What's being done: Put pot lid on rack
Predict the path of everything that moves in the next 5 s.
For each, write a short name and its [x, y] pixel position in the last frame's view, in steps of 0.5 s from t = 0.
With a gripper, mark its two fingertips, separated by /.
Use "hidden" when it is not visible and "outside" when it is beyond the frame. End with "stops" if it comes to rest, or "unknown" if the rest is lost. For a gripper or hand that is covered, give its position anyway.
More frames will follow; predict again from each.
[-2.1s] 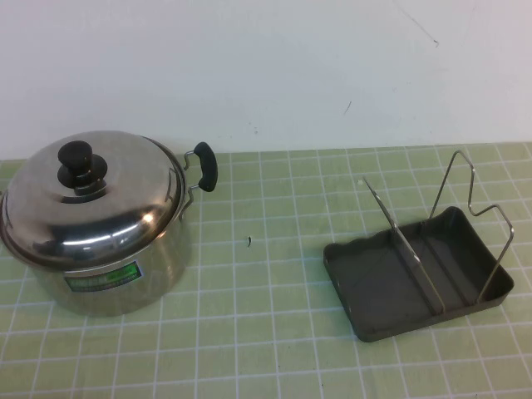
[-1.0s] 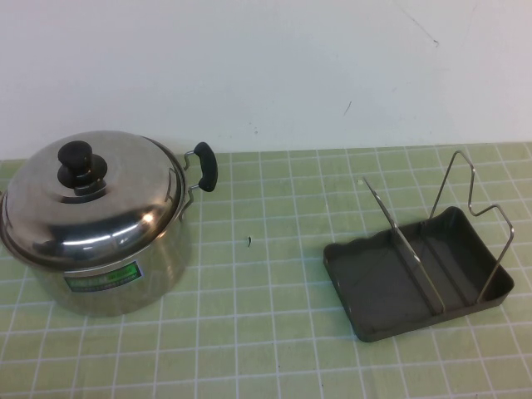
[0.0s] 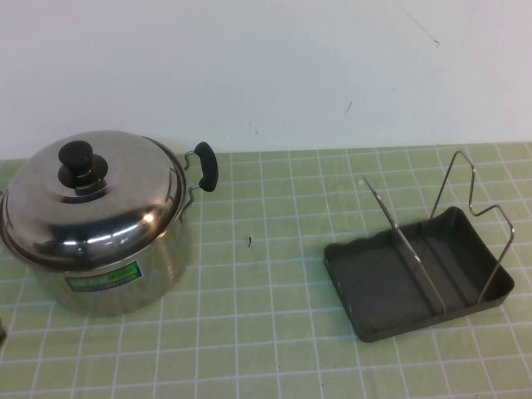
steel pot lid with black knob: [93, 200] [93, 200] [93, 200] [90, 200] [81, 151] [188, 198] [223, 225] [243, 237] [249, 218] [278, 158] [298, 121]
robot's left gripper: outside [6, 131]/[77, 135] [55, 141]/[111, 139] [63, 147]/[91, 143] [26, 86]/[55, 79] [149, 93]/[174, 104] [189, 113]/[210, 134] [209, 123]/[226, 145] [211, 124]/[228, 143] [216, 127]/[235, 142] [184, 120]/[221, 144]
robot's right gripper: outside outside outside outside outside outside outside [410, 174]/[408, 186] [328, 138]/[327, 146] [286, 159]/[286, 159] [300, 151]/[302, 148]

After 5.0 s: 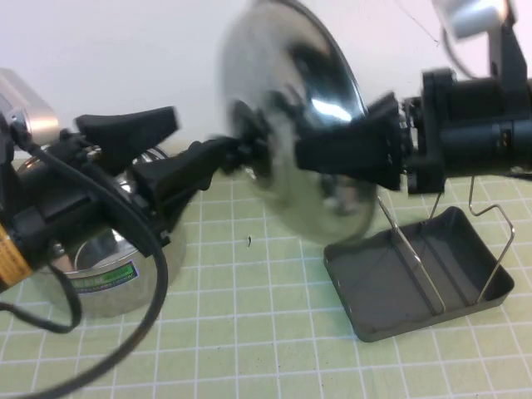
steel pot lid with black knob: [298, 121] [350, 158] [402, 195] [424, 209] stops
dark tray rack with wire supports: [419, 264] [411, 266] [403, 267] stops
robot's left gripper: [184, 120]/[221, 144] [57, 134]/[59, 134] [78, 166]/[78, 166] [64, 174]/[64, 174] outside outside [82, 390]/[82, 390] outside outside stops
robot's right gripper: [300, 151]/[302, 148] [385, 195]/[389, 191] [385, 218]/[390, 211] [419, 192]/[434, 176] outside outside outside outside outside outside outside

